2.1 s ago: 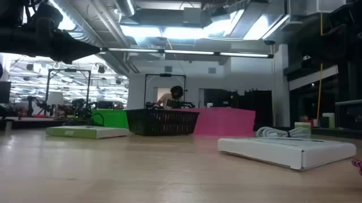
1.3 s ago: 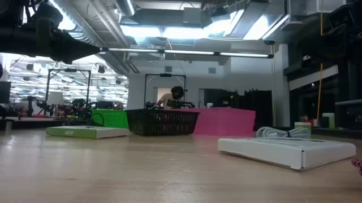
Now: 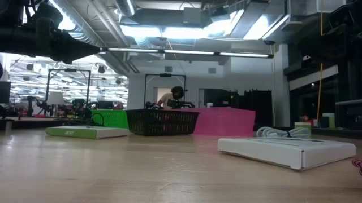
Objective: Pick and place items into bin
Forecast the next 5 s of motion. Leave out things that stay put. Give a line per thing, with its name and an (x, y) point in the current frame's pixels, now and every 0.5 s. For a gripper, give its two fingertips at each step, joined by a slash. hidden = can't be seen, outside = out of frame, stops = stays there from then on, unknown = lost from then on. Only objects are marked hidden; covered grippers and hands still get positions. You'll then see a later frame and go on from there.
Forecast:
robot's left gripper: (99, 52)/(99, 51) (99, 52)/(99, 51) (99, 52)/(99, 51) (99, 52)/(99, 52) (99, 52)/(99, 52) (99, 52)/(99, 52) (99, 51)/(99, 51) (101, 57)/(101, 57) (106, 61)/(106, 61) (92, 77)/(92, 77) (84, 88)/(89, 86)
robot's right gripper: (299, 44)/(299, 44) (299, 44)/(299, 44) (299, 44)/(299, 44) (299, 44)/(299, 44) (299, 44)/(299, 44) (299, 44)/(299, 44) (299, 40)/(299, 40) (288, 45)/(288, 45) (269, 56)/(269, 56) (262, 70)/(262, 70) (262, 71)/(262, 71)

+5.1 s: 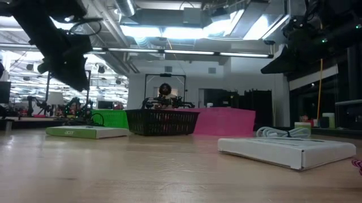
black coiled cable: (86, 122) (86, 122) (86, 122) (86, 122) (81, 120) (78, 116) (94, 102) (110, 88) (118, 90) (121, 101) (120, 107)
robot's left gripper: (81, 92)/(88, 91) (76, 107)/(85, 109) (75, 120)/(84, 123) (75, 128)/(82, 132) (74, 129)/(75, 129) (69, 117)/(70, 117) (102, 86)/(102, 86) (109, 86)/(109, 86) (118, 89)/(118, 89) (116, 104)/(116, 104) (114, 107)/(114, 107)

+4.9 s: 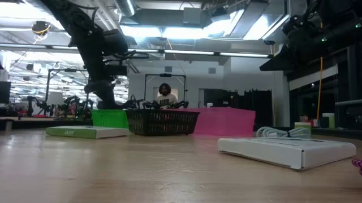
robot's left gripper: (114, 107)/(114, 107) (114, 107)/(113, 108) (115, 105)/(113, 107) (123, 99)/(122, 101) (128, 75)/(128, 75) (121, 76)/(121, 76) (105, 77)/(105, 77) (84, 95)/(84, 95) (63, 102)/(63, 102) (59, 103)/(59, 103) (55, 113)/(54, 113)
robot's right gripper: (261, 69)/(261, 69) (261, 69)/(261, 69) (261, 69)/(261, 69) (261, 69)/(261, 69) (261, 68)/(261, 68) (259, 67)/(259, 67) (251, 65)/(251, 65) (244, 55)/(244, 55) (225, 41)/(225, 41) (195, 55)/(195, 55) (193, 58)/(193, 58)

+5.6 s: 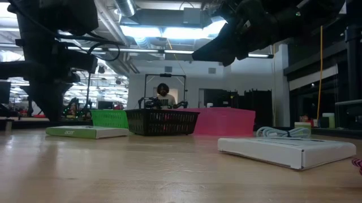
green and white Acer box: (88, 132) (88, 131) (88, 130) (89, 129) (90, 128) (91, 127) (91, 127) (92, 126) (93, 125) (95, 121) (98, 117)
robot's left gripper: (57, 122)/(57, 123) (56, 123)/(56, 123) (54, 128)/(54, 128) (53, 129)/(53, 129) (57, 129)/(56, 130) (59, 129)/(59, 129) (59, 129)/(58, 129) (59, 129)/(59, 129) (62, 130)/(61, 130) (65, 129)/(65, 129) (74, 109)/(74, 109)
robot's right gripper: (192, 58)/(192, 58) (192, 58)/(192, 58) (193, 56)/(193, 56) (193, 55)/(193, 55) (179, 57)/(179, 58) (141, 81)/(140, 76) (116, 113)/(116, 102) (117, 132)/(118, 120) (113, 127)/(114, 115) (113, 122)/(113, 119) (115, 116)/(115, 114)

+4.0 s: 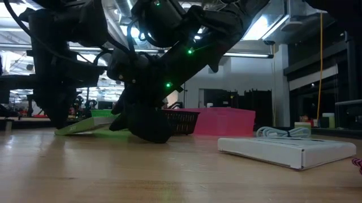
green and white Acer box: (93, 125) (95, 121) (98, 117) (108, 85) (143, 60) (173, 67) (191, 76) (197, 94) (197, 107) (201, 114) hidden
robot's left gripper: (62, 130)/(61, 130) (65, 129)/(65, 129) (74, 109)/(74, 109) (82, 74)/(82, 74) (85, 59)/(85, 59) (95, 49)/(95, 49) (98, 63)/(98, 63) (100, 61)/(100, 61) (99, 64)/(98, 64) (104, 67)/(103, 67) (103, 67)/(103, 67)
robot's right gripper: (113, 127)/(114, 115) (113, 122)/(113, 119) (115, 116)/(115, 114) (120, 76)/(120, 75) (159, 47)/(159, 46) (193, 64)/(193, 63) (199, 73)/(199, 72) (202, 90)/(202, 89) (207, 104)/(207, 103) (206, 106)/(206, 103) (207, 99)/(207, 95)

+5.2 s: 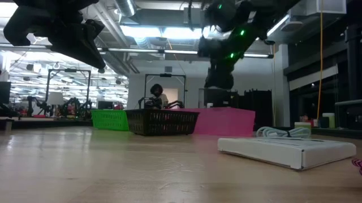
robot's left gripper: (103, 67)/(103, 67) (100, 68)/(100, 68) (106, 68)/(106, 68) (124, 70)/(124, 70) (131, 74)/(131, 74) (131, 62)/(131, 62) stops
robot's right gripper: (206, 85)/(207, 81) (215, 82)/(216, 80) (234, 81)/(234, 81) (249, 85)/(249, 85) (254, 88)/(255, 88) (259, 77)/(260, 76) (275, 83)/(281, 83) (286, 92)/(300, 90) (295, 110)/(312, 108) (296, 118)/(315, 117) (294, 123)/(313, 123)

